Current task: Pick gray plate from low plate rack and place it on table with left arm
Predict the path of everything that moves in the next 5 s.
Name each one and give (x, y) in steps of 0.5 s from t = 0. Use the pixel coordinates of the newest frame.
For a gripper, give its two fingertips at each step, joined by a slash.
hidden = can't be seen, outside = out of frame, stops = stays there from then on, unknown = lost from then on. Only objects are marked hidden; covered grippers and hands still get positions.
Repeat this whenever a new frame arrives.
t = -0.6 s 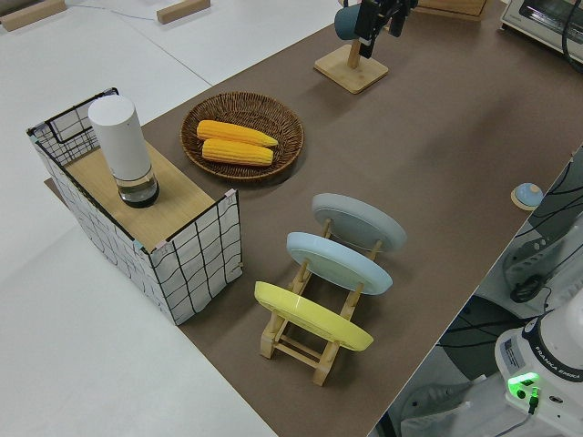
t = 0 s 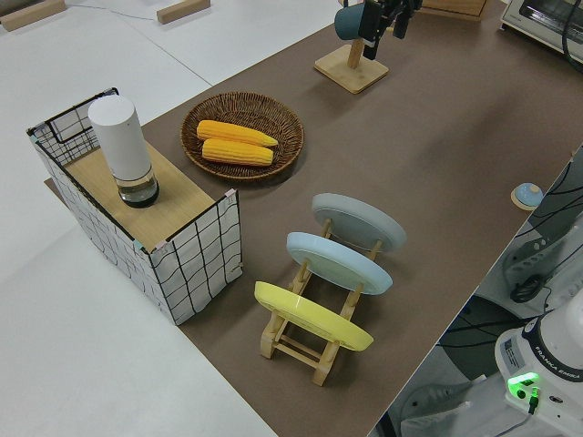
gray plate: (359, 224) (359, 224) (359, 224) (359, 224) (359, 224) (359, 224) (359, 224) (359, 224) (360, 216) (364, 203) (387, 160)
robot's left gripper: (396, 39)/(369, 58) (399, 42)/(372, 62) (407, 53)/(381, 72) (433, 81)/(409, 103) (406, 108)/(386, 135) (378, 141)/(362, 170) (364, 181)/(346, 208) (361, 205)/(344, 228) (353, 219)/(351, 222) (358, 197)/(355, 200) (375, 157)/(372, 161)

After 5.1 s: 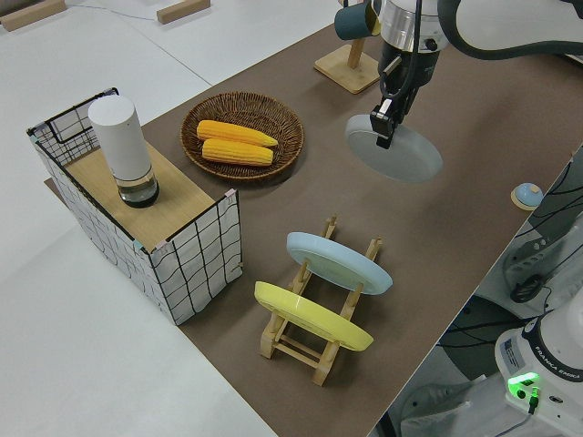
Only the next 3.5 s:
gray plate: (394, 148) (408, 140) (419, 136) (404, 159) (402, 169) (401, 173) (400, 176) (399, 179)
robot's left gripper: (385, 143)/(382, 147) (418, 109)/(415, 113) (405, 138)/(401, 142) (390, 166)/(387, 171) (390, 169)/(383, 177) (391, 160)/(373, 181) (380, 115)/(358, 140) (389, 53)/(360, 75)

